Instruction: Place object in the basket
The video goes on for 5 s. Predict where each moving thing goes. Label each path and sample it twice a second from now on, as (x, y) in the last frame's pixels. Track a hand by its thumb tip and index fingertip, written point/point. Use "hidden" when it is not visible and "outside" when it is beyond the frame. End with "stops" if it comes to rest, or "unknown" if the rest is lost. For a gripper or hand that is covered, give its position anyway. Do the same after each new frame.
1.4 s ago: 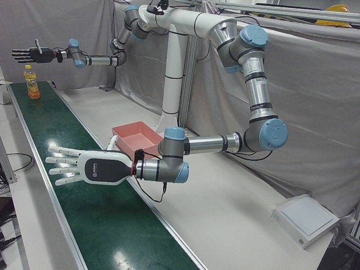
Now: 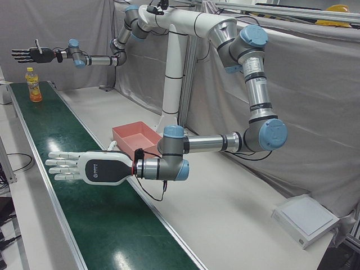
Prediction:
orange drink bottle with yellow cap: (34, 86) (35, 87) (35, 88) (36, 89) (37, 91) (37, 92) (38, 93) (39, 94) (40, 95) (41, 97) (42, 98)
right robot hand: (115, 142)/(49, 155) (114, 140)/(49, 154) (114, 138)/(49, 153) (114, 136)/(50, 153) (112, 136)/(50, 155) (110, 136)/(51, 157) (109, 134)/(50, 155) (108, 127)/(47, 145) (108, 128)/(48, 146) stops

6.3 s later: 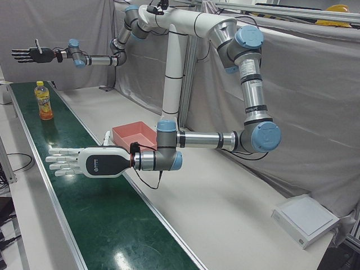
orange drink bottle with yellow cap: (44, 102) (45, 103) (46, 105) (47, 106) (48, 108) (49, 109) (50, 111) (51, 113) (52, 115) (53, 116) (54, 118)
right robot hand: (109, 132)/(49, 151) (109, 137)/(48, 158) (109, 142)/(46, 165) (109, 143)/(46, 167) (109, 143)/(46, 167) (108, 142)/(45, 166) (108, 142)/(44, 165) (108, 142)/(45, 165) (110, 142)/(47, 165) (108, 139)/(45, 162) (105, 134)/(41, 157)

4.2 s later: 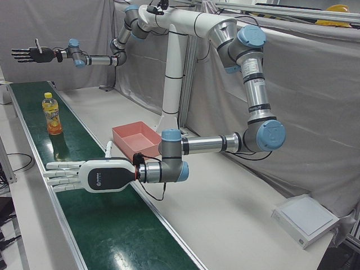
orange drink bottle with yellow cap: (52, 115) (53, 117) (54, 119) (56, 121) (57, 123) (58, 125) (59, 127) (60, 129) (62, 131) (63, 133) (67, 132)
right robot hand: (110, 142)/(47, 165) (107, 137)/(43, 160) (103, 133)/(40, 155) (100, 131)/(37, 150) (97, 129)/(35, 145) (96, 128)/(36, 143) (95, 127)/(37, 141) (91, 124)/(33, 137) (87, 122)/(30, 134) (85, 120)/(29, 131) (86, 117)/(35, 126)

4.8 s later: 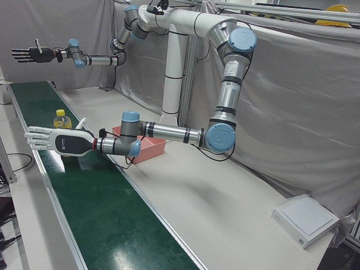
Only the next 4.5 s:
orange drink bottle with yellow cap: (64, 134) (73, 128) (82, 122) (92, 117) (111, 114) (127, 113) (138, 113) (137, 121) (135, 132) (133, 142)
right robot hand: (84, 119)/(29, 129) (89, 114)/(45, 121) (93, 109)/(61, 114) (97, 104)/(77, 106) (115, 102)/(98, 105) (130, 101)/(117, 104) (141, 102)/(128, 105) (149, 102)/(129, 105) (157, 102)/(128, 105) (164, 102)/(127, 105)

